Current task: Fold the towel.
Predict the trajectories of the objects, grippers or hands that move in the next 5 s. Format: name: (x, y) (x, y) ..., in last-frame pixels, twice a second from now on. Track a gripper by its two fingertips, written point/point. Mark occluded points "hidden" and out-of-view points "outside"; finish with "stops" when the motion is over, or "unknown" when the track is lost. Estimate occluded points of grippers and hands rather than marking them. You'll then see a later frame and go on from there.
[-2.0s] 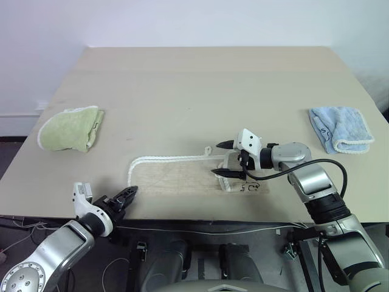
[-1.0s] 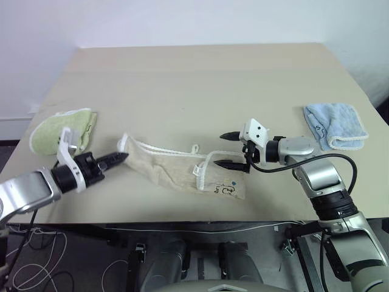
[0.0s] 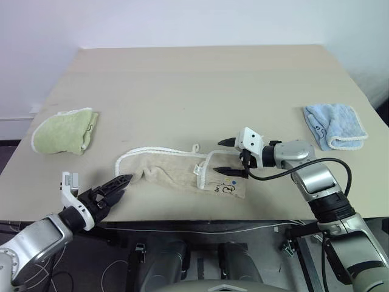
beige towel with white trim: (181, 170) (182, 170) (183, 170) (183, 170) (191, 169) (200, 168) (204, 169) (206, 169) (210, 169) (214, 169) (216, 172)
left gripper: (133, 175)/(125, 190) (136, 164)/(130, 187) (137, 162)/(134, 182) (139, 167)/(136, 172) (168, 167)/(165, 170) (196, 167)/(193, 169) (211, 171)/(208, 171) (218, 175)/(215, 176) (230, 181)/(227, 181) (239, 189)/(232, 179) (232, 147)/(221, 131)
right gripper: (213, 169)/(218, 143) (215, 170)/(219, 144) (217, 171)/(221, 146) (218, 172)/(222, 146) (227, 165)/(235, 140) (236, 157)/(247, 134) (244, 155)/(256, 132) (246, 157)/(259, 134) (249, 159)/(261, 135) (251, 159)/(262, 135) (251, 141)/(262, 122)

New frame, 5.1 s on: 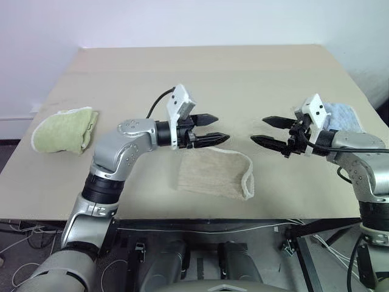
beige towel with white trim: (216, 173) (215, 171) (215, 172) (215, 173) (215, 173) (212, 173) (207, 173) (204, 172) (203, 174) (230, 124) (310, 87)
left gripper: (230, 136)/(219, 119) (218, 155)/(213, 149) (208, 167)/(203, 165) (200, 168)/(192, 161) (192, 169)/(180, 156) (190, 171)/(176, 157) (193, 174)/(178, 161) (193, 168)/(175, 156) (169, 161)/(153, 152) (186, 167)/(171, 156) (195, 167)/(181, 157)
right gripper: (250, 137)/(262, 119) (228, 146)/(234, 142) (221, 156)/(226, 157) (232, 157)/(238, 156) (243, 158)/(251, 155) (238, 168)/(247, 167) (223, 176)/(232, 176) (215, 172)/(223, 173) (212, 174)/(216, 175) (234, 120)/(238, 123) (308, 78)/(309, 83)

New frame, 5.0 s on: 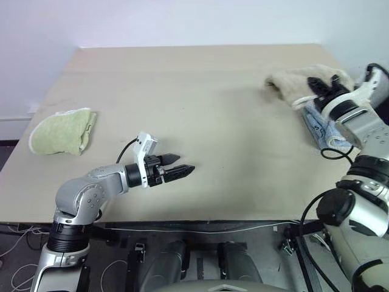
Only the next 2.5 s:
beige towel with white trim: (310, 87) (335, 103) (342, 112) (345, 116) (344, 119) (340, 117)
right gripper: (308, 78)/(309, 83) (336, 99)/(337, 104) (345, 114)/(345, 119) (349, 121)/(349, 126) (351, 117)/(349, 141) outside

